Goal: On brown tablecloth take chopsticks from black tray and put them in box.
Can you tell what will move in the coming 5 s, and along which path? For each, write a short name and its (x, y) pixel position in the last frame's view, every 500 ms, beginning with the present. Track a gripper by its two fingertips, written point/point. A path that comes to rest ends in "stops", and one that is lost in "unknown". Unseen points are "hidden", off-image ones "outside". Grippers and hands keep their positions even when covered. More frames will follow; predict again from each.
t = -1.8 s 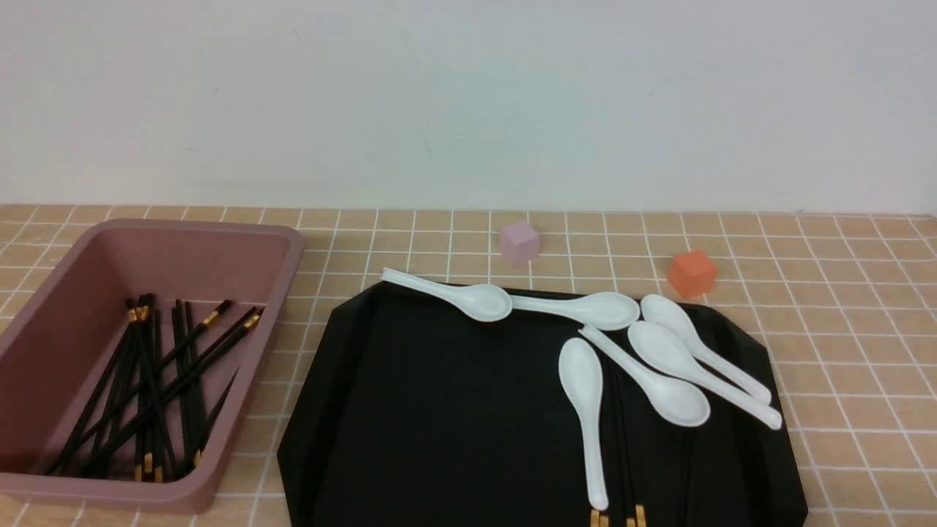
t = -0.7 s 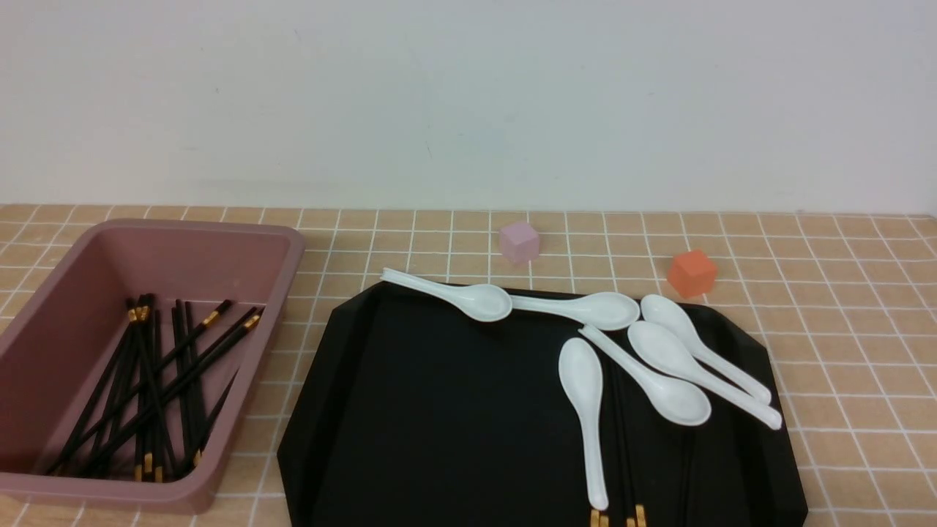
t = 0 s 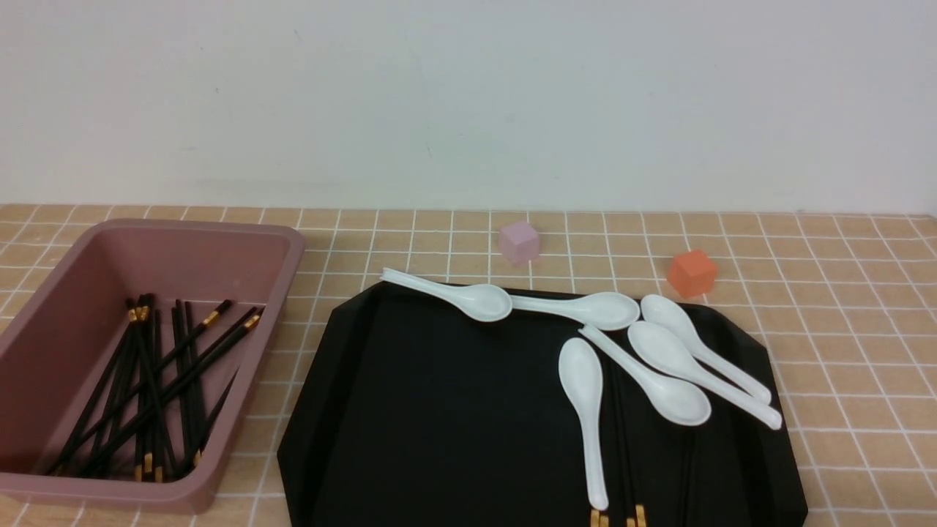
black chopstick pair with gold ends: (596, 427) (596, 427) (596, 427) (596, 427) hidden hidden hidden hidden hidden hidden (590, 313)
white plastic spoon: (584, 414) (584, 414) (584, 414) (584, 414) (584, 414) (584, 414) (578, 414) (566, 413) (558, 413) stops
robot's right gripper: outside outside outside outside (590, 526)/(638, 519) outside outside outside outside outside (599, 440)/(622, 440)

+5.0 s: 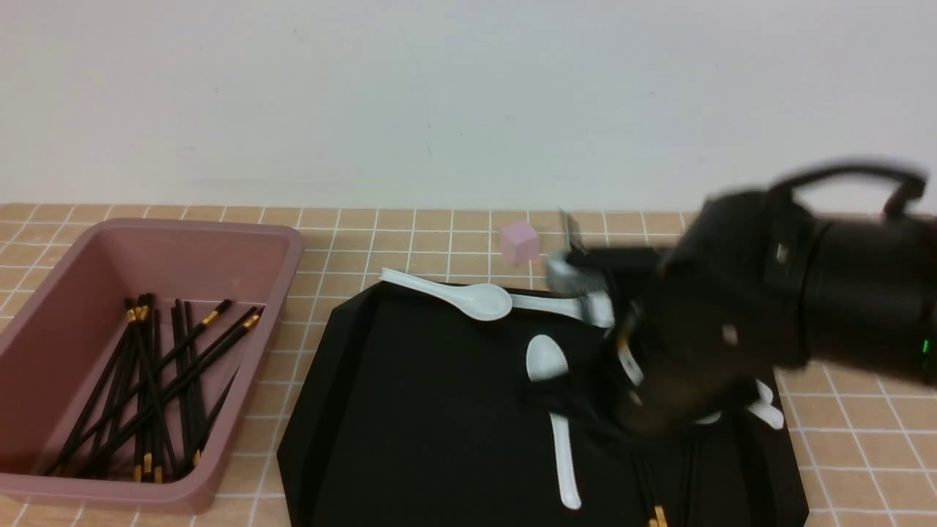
black chopstick pair with gold ends: (590, 313) (378, 309) (165, 305) (186, 363) (192, 373) stops
white plastic spoon: (553, 413) (562, 413) (571, 413) stops
white plastic spoon: (666, 381) hidden hidden (666, 444) stops
robot's right gripper: (599, 440)/(622, 440) (268, 361)/(291, 359) (164, 407)/(186, 406) (159, 420)/(212, 407) (363, 83)/(363, 83) (892, 383)/(893, 382) outside outside outside outside outside

